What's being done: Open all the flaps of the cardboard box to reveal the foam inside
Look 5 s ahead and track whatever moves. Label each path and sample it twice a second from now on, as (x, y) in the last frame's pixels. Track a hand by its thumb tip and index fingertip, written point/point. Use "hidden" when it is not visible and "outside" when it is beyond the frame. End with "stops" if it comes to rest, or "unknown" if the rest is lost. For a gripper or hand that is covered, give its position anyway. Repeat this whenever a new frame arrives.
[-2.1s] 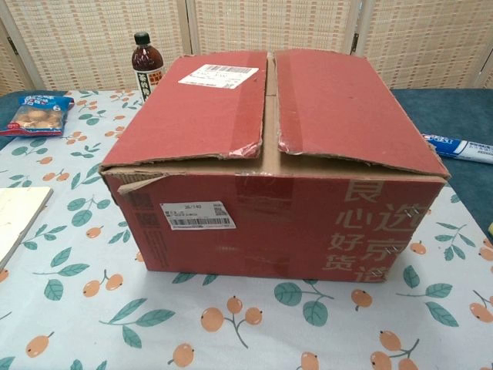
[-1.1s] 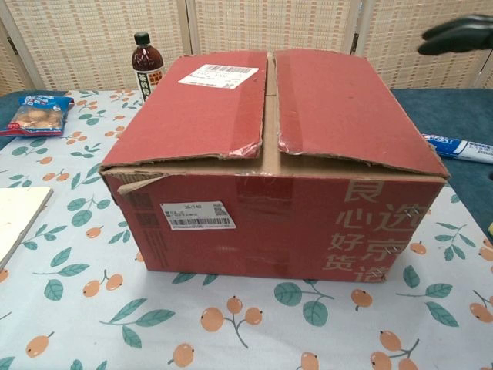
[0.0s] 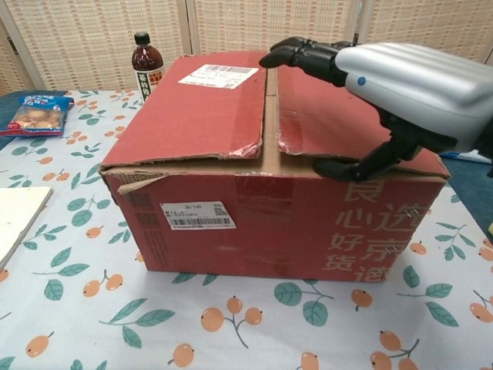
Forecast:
left robot hand: outside outside outside outside outside outside (23, 107)/(67, 33) (92, 133)/(143, 41) (124, 162)/(187, 53) (141, 166)/(203, 56) (159, 177)/(222, 69)
right robot hand: (315, 166)/(260, 63) (277, 143)/(234, 42) (347, 79)/(347, 0) outside outside outside outside outside outside outside outside

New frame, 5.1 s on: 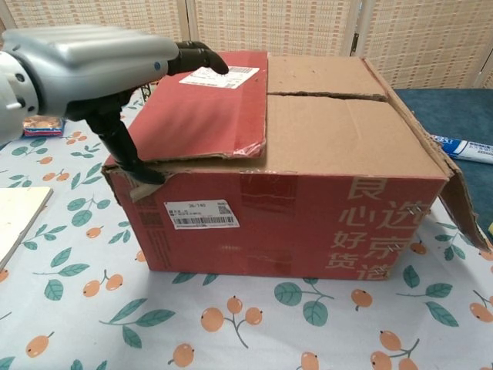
left robot hand: (163, 180)/(226, 72) (177, 174)/(240, 63) (192, 170)/(256, 56) (196, 165)/(260, 49) (201, 163)/(263, 44) (201, 168)/(263, 49) (207, 165)/(260, 55) (179, 119)/(219, 24) (133, 77)/(156, 0) (95, 68)/(104, 0) (62, 69)/(58, 0)

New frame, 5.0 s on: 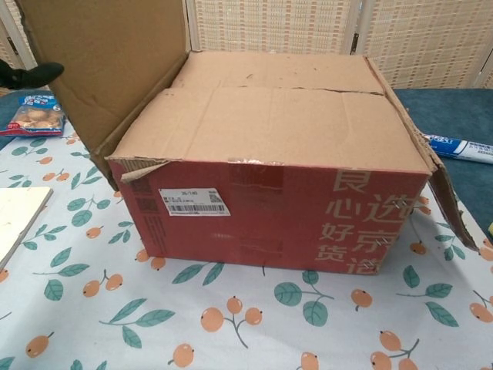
left robot hand: (62, 69)/(58, 0) (10, 89)/(0, 0) outside outside outside outside outside outside outside outside outside
right robot hand: outside outside outside outside (386, 85)/(376, 12) (340, 93)/(316, 26) (326, 75)/(304, 25) (319, 31)/(302, 0) outside outside outside

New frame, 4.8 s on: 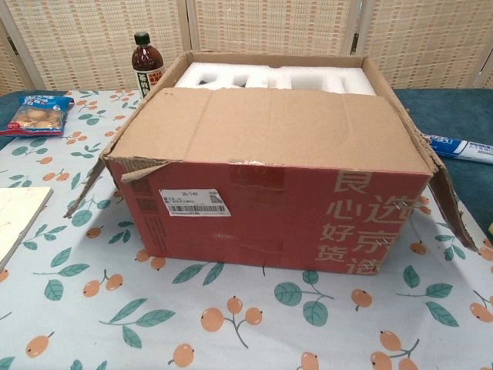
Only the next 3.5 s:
right robot hand: outside (365, 5)/(343, 0) (357, 67)/(317, 32) (351, 55)/(308, 25) (362, 15)/(312, 0) outside (418, 1)/(397, 0) outside

